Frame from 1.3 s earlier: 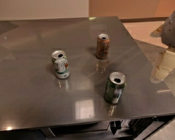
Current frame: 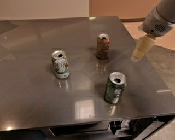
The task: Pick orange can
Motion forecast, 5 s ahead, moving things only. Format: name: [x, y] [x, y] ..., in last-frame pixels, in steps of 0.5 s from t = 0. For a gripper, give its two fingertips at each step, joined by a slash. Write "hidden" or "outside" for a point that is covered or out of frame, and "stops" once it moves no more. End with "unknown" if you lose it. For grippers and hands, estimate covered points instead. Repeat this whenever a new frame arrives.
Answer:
orange can: [103, 46] [103, 46] [103, 46] [103, 46] [103, 46] [101, 44] [101, 44] [104, 46] [104, 53] [95, 41] [84, 29]
robot gripper: [134, 60]/[133, 56] [121, 56]/[121, 51] [113, 54]/[113, 48] [109, 51]/[109, 45] [104, 49]/[105, 43] [104, 47]/[104, 41] [104, 45]/[105, 40] [107, 46]/[107, 40] [109, 53]/[109, 47] [111, 56]/[110, 52] [110, 60]/[110, 53]

